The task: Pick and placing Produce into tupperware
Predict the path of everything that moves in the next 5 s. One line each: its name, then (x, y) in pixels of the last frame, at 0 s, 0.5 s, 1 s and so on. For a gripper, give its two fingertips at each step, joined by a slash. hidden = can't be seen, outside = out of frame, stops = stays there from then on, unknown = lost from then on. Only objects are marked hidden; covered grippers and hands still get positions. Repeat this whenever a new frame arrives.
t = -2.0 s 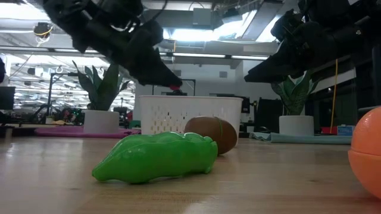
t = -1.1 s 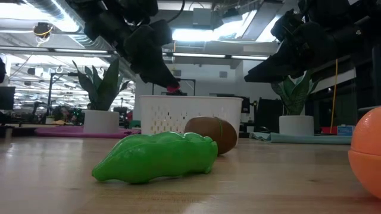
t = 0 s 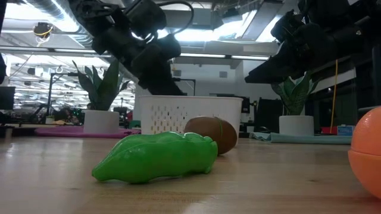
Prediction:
robot's left gripper: (186, 105)/(186, 103) (188, 102)/(188, 100) (182, 68)/(181, 63) (153, 59)/(151, 53) (124, 59)/(123, 53) (115, 54)/(113, 49) (115, 55)/(113, 51) (114, 54)/(113, 51) (110, 42)/(109, 41) (107, 45)/(107, 45) (106, 48)/(105, 47)
robot's right gripper: (248, 75)/(244, 80) (249, 76)/(245, 81) (249, 78)/(246, 83) (265, 73)/(252, 78) (256, 74)/(247, 80) (261, 54)/(243, 66) (282, 43)/(252, 54) (317, 27)/(265, 40) (368, 26)/(276, 48) outside/(300, 61) outside/(327, 104)

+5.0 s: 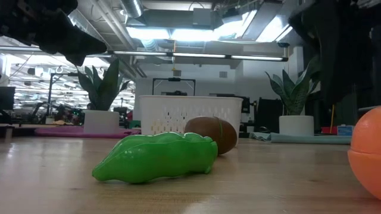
plastic toy orange: (379, 153) (379, 153) (379, 153) (379, 153) (380, 152) (378, 152) (370, 125) (347, 86) (297, 26) (288, 24) (276, 34)
robot's right gripper: outside/(327, 104) outside/(332, 133) outside/(340, 158) outside/(339, 185) outside/(350, 190) outside/(343, 188) outside/(338, 153) (380, 123)/(314, 118) (286, 20)/(263, 46) (278, 32)/(265, 49) (261, 29)/(249, 51)

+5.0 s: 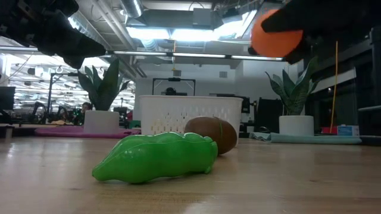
plastic toy orange: (276, 34) (268, 26) (246, 43) (232, 59) (227, 64) (221, 66) (216, 67) (209, 77) (203, 89) (196, 101) (192, 121)
robot's left gripper: (105, 51)/(103, 49) (104, 51)/(104, 50) (116, 44)/(115, 42) (140, 48)/(140, 48) (144, 52)/(144, 51) (144, 53)/(144, 52) (144, 57)/(143, 56) (143, 57)/(143, 56) (142, 63)/(142, 62) (142, 65)/(141, 64) (141, 69)/(140, 67)
robot's right gripper: (261, 29)/(249, 51) (253, 18)/(242, 38) (227, 40)/(227, 53) (215, 59)/(221, 66) (210, 65)/(216, 71) (203, 65)/(207, 72) (204, 72)/(204, 80) (205, 62)/(203, 69) (193, 78)/(192, 84) (186, 108)/(185, 111) (183, 109)/(182, 113)

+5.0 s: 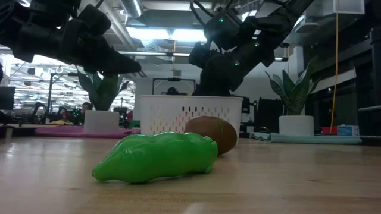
robot's left gripper: (141, 69)/(140, 67) (142, 68)/(140, 66) (139, 59)/(138, 57) (136, 56)/(136, 55) (138, 55)/(134, 50) (135, 52)/(123, 39) (117, 49)/(98, 36) (81, 50)/(54, 31) (31, 61)/outside outside outside
robot's right gripper: (183, 109)/(182, 113) (186, 80)/(184, 87) (211, 59)/(207, 69) (239, 42)/(229, 53) (253, 41)/(238, 55) (253, 41)/(238, 55) (253, 41)/(238, 55) (252, 39)/(239, 59) (253, 41)/(240, 60) (253, 45)/(240, 62) (253, 44)/(240, 62)

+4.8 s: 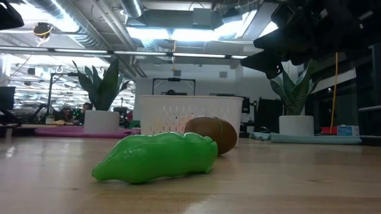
robot's left gripper: outside outside outside outside outside outside outside outside outside outside (5, 117)/(0, 117)

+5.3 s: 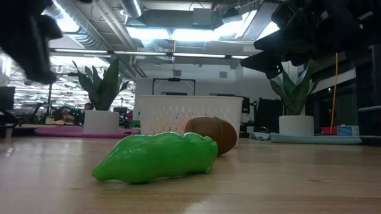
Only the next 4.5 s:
robot's left gripper: (48, 83)/(42, 80) (125, 63)/(123, 59) (160, 50)/(159, 45) (157, 47)/(156, 42) (165, 61)/(166, 57) (170, 63)/(172, 60) (186, 71)/(188, 69) (178, 78)/(180, 77) (176, 91)/(177, 89) (176, 108)/(177, 107)
robot's right gripper: (254, 46)/(240, 63) (258, 43)/(242, 61) (268, 36)/(251, 53) (272, 40)/(254, 56) (257, 52)/(249, 66) (257, 52)/(249, 66) (257, 54)/(250, 68) (258, 59)/(250, 72) stops

